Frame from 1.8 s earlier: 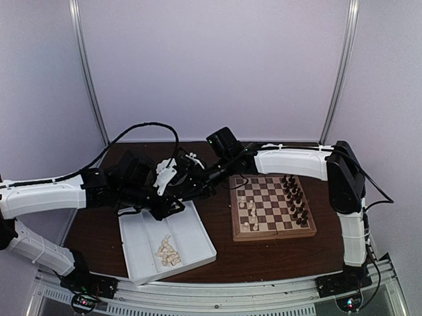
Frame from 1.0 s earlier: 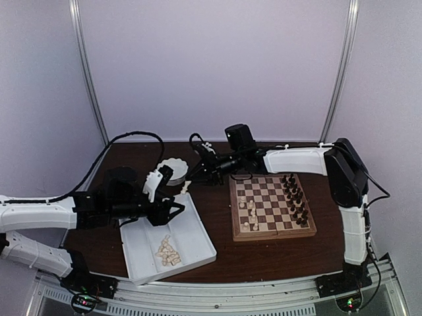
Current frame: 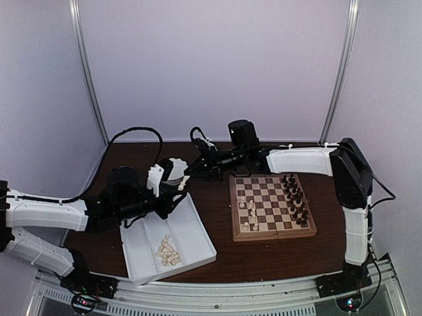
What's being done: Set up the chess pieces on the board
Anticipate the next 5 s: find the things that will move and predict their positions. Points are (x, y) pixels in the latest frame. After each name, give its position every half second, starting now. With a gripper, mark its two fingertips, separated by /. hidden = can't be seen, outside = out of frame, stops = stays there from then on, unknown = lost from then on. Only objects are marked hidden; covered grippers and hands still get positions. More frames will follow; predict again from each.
white chess bishop: (183, 182) (183, 183) (192, 183) (200, 183) (205, 182) hidden hidden (218, 162) (217, 160) (218, 159) (231, 172)
robot's left gripper: (181, 190)/(186, 193) (180, 191)/(181, 192) (175, 190)/(176, 191) (186, 181)/(187, 182) (201, 192)/(201, 193) (203, 198)/(203, 197) (205, 196)/(205, 196) (193, 171)/(200, 172) (204, 159)/(212, 162) (214, 156)/(218, 157) (221, 158)/(223, 158)
robot's right gripper: (186, 174)/(187, 177) (186, 174)/(187, 177) (191, 169)/(194, 175) (232, 166)/(233, 156) (228, 190)/(222, 174) (221, 196)/(216, 182) (214, 190)/(212, 183) (220, 178)/(220, 174) (218, 169)/(219, 167) (218, 167)/(219, 166) (241, 159)/(244, 154)

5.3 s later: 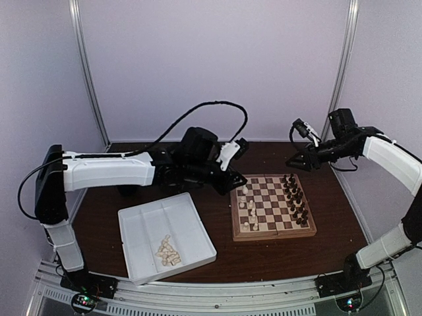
robot's left gripper: (243, 179)/(245, 182) (248, 182)/(250, 184) (240, 183)/(242, 185) (241, 188)/(243, 189) (243, 189)/(245, 191) (242, 189)/(246, 192) (242, 189)/(246, 192) (242, 189)/(248, 193) (243, 180)/(249, 184) (228, 165)/(235, 170) (239, 183)/(247, 187)
robot's right gripper: (286, 163)/(290, 159) (293, 166)/(299, 161) (293, 166)/(299, 161) (293, 166)/(299, 161) (293, 166)/(299, 161) (293, 167)/(299, 162) (293, 167)/(299, 162) (293, 167)/(299, 162) (293, 167)/(299, 162) (277, 178)/(281, 173) (283, 178)/(287, 173)

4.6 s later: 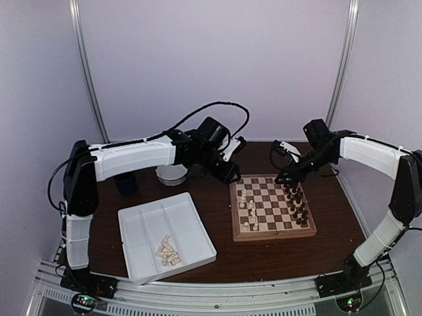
robot's left gripper: (232, 175)/(239, 179) (243, 182)/(249, 185) (243, 190)/(249, 193) (244, 191)/(246, 192) (243, 190)/(245, 192) (240, 190)/(247, 193) (210, 176)/(218, 182) (160, 229)/(166, 232) (158, 236)/(167, 240) (158, 239)/(167, 244) (157, 241)/(166, 245)
robot's right gripper: (276, 182)/(279, 177) (284, 178)/(288, 173) (284, 178)/(288, 173) (285, 178)/(289, 172) stops

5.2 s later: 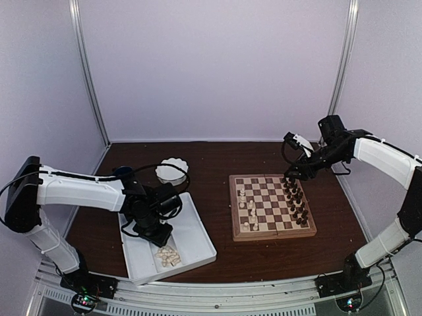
tall white chess piece: (166, 248) (171, 245) (171, 246) hidden (164, 211) (167, 191) (167, 178) (164, 174) (162, 171) (166, 173) (169, 174)
white chess pawn: (161, 250) hidden hidden hidden hidden hidden (147, 213) stops
robot's left gripper: (156, 239)/(165, 244) (158, 245)/(164, 248) (161, 246)/(164, 248) (155, 229)/(158, 231) (160, 216)/(162, 217) (161, 197)/(163, 199) (164, 183)/(166, 184) (162, 179)/(164, 180) (160, 177)/(162, 179) (162, 179)/(164, 180) (167, 181)/(169, 182)
robot's right gripper: (285, 175)/(290, 169) (285, 176)/(289, 170) (285, 176)/(289, 170) (281, 174)/(285, 168) (233, 184)/(234, 178) (192, 196)/(194, 196) (170, 165)/(167, 172) (169, 171)/(165, 179) (171, 176)/(169, 182) (174, 176)/(172, 184) (174, 175)/(172, 181)

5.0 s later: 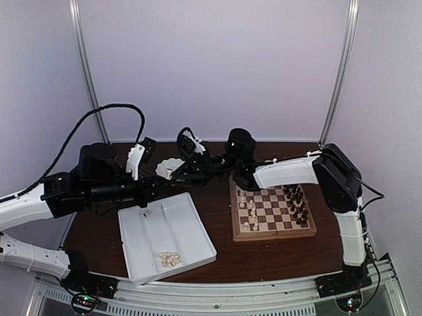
tall white chess piece: (169, 174) (168, 175) (163, 183) (157, 209) (157, 235) (166, 240) stops
robot's left gripper: (167, 181)/(169, 182) (166, 183)/(168, 184) (161, 189)/(163, 190) (149, 227)/(152, 227) (150, 235)/(158, 236) (153, 210)/(162, 212) (152, 212)/(160, 215) (155, 217)/(158, 219) (153, 212)/(156, 213) (167, 195)/(169, 197) (191, 193)/(192, 195)
robot's right gripper: (174, 175)/(172, 181) (177, 169)/(175, 174) (180, 168)/(179, 172) (194, 166)/(193, 168) (210, 176)/(211, 174) (240, 158)/(241, 155) (254, 157)/(255, 153) (255, 156)/(256, 152) (256, 156)/(257, 152) (234, 167)/(236, 164) (200, 179)/(201, 176)

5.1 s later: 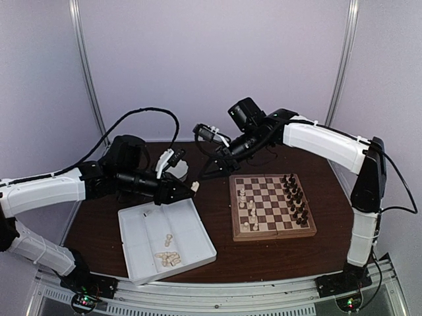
white chess piece: (194, 188) (199, 189) (204, 190) (225, 200) (242, 211) (243, 217) stops
robot's left gripper: (192, 192)/(194, 194) (196, 190)/(197, 192) (195, 189)/(198, 193) (172, 179)/(182, 187) (163, 179)/(174, 187) (162, 179)/(174, 187) (163, 181)/(174, 188) (163, 181)/(174, 189) (151, 206)/(160, 209) (150, 230)/(161, 233) (150, 208)/(158, 212)
robot's right gripper: (199, 179)/(200, 176) (196, 184)/(196, 182) (197, 185)/(197, 185) (233, 197)/(233, 195) (241, 209)/(241, 207) (242, 216)/(242, 214) (241, 217)/(241, 214) (241, 218)/(242, 214) (245, 200)/(246, 192) (250, 202)/(251, 194) (252, 200)/(254, 192)

